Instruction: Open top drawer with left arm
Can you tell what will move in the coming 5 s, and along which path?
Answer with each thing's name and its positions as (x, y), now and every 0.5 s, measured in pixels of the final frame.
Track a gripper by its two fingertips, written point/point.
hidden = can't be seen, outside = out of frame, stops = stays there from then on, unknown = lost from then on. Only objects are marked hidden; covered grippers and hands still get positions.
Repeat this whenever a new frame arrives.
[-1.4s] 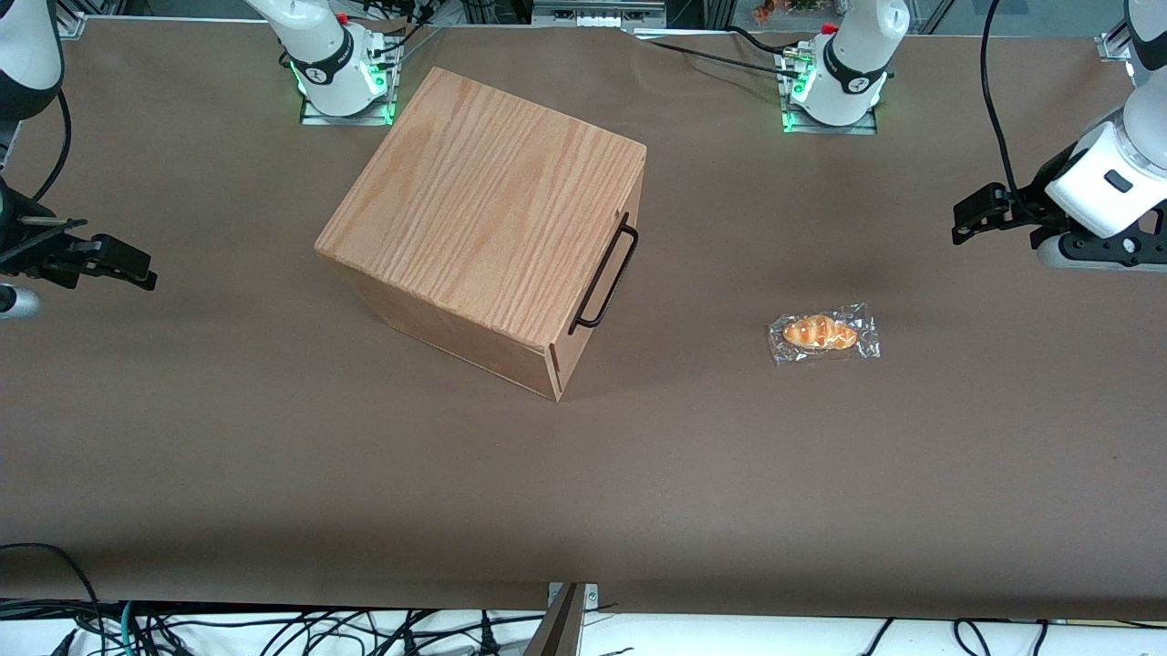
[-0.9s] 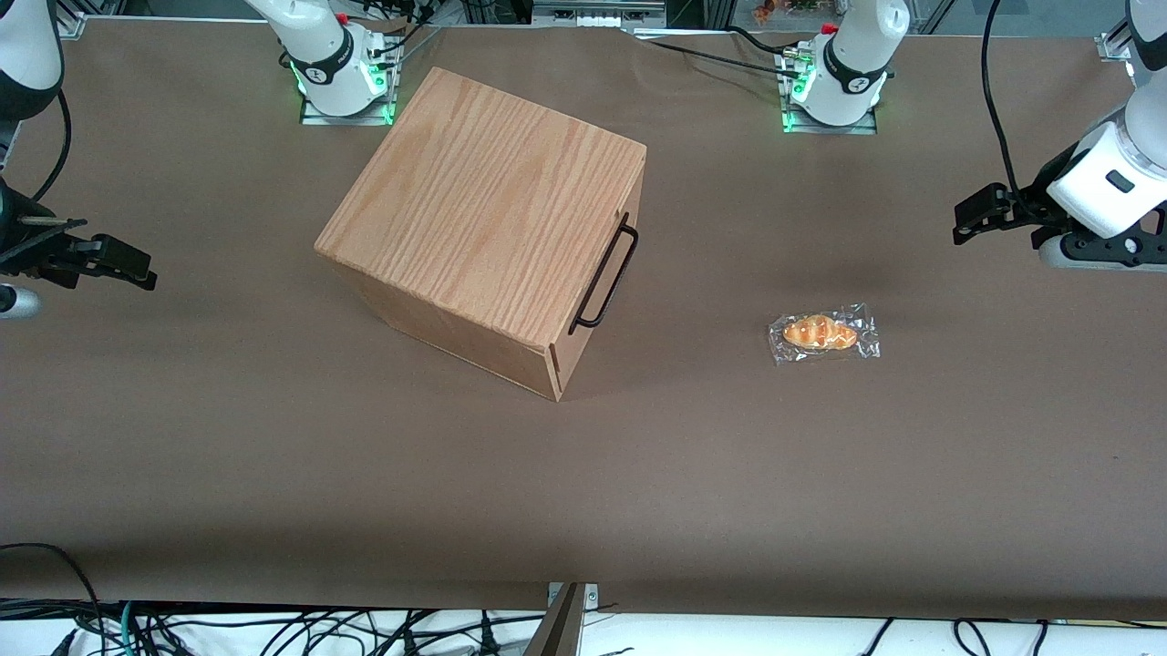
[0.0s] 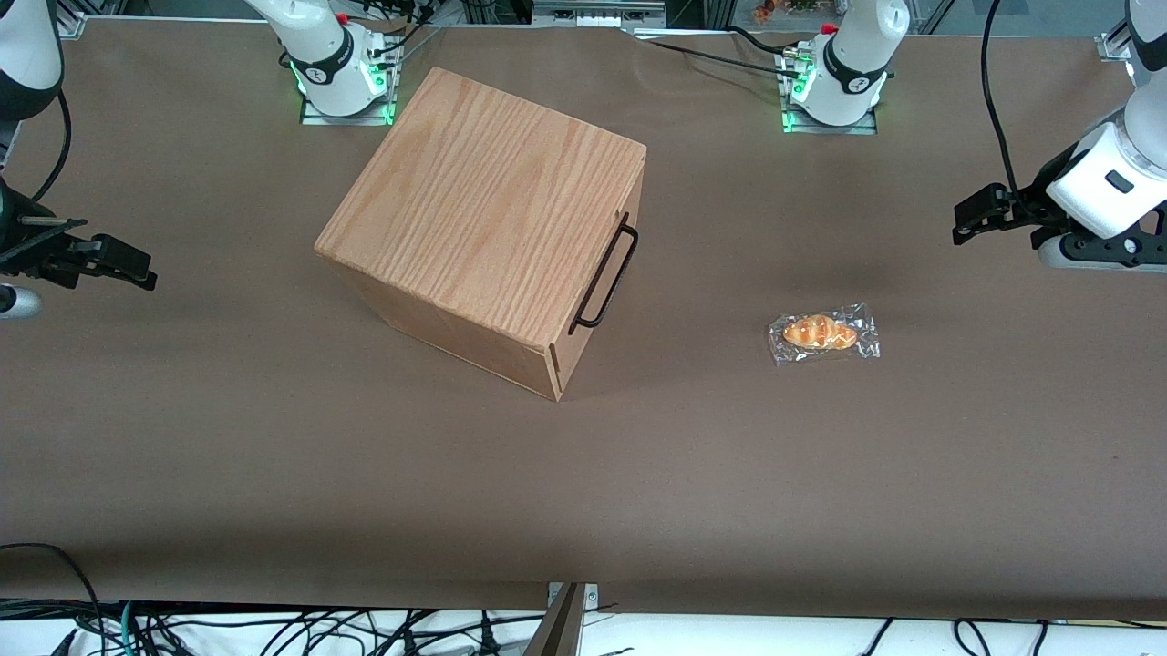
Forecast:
wooden top drawer with black handle: (529, 250) (529, 250) (529, 250) (529, 250) (529, 250) (529, 250) (529, 250) (529, 250) (543, 254) (583, 269) (635, 288)
gripper: (957, 237)/(1029, 240) (956, 237)/(1029, 240) (913, 230)/(980, 238) (797, 230)/(859, 251) (685, 257)/(739, 282) (622, 267)/(673, 294) (613, 273)/(663, 299) (613, 279)/(662, 306) (621, 284)/(670, 311) (671, 306)/(720, 334) (724, 327)/(773, 355)

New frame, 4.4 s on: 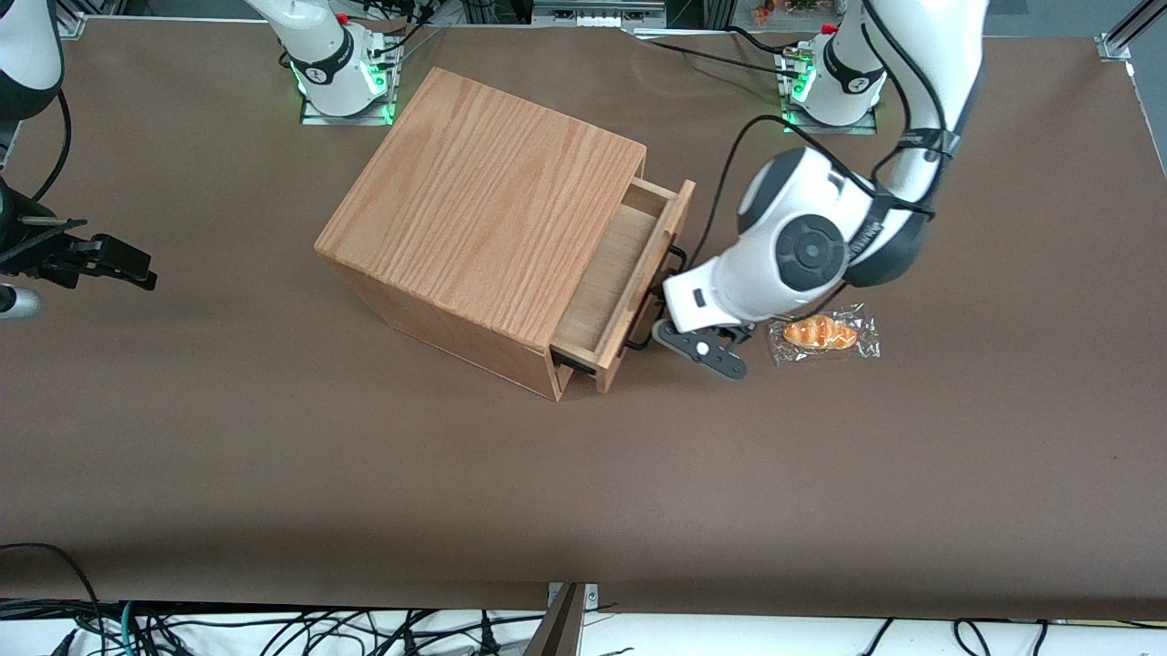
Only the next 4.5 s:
wooden top drawer with black handle: (576, 266) (628, 285) (659, 297) stops
gripper: (661, 302)/(709, 330) (718, 325)/(767, 353) (749, 335)/(798, 362) (751, 332)/(799, 360) (745, 315)/(792, 342) (815, 290)/(866, 318) (897, 258)/(964, 283) (935, 255)/(1010, 270) (947, 243)/(1020, 254) (951, 243)/(1024, 253)

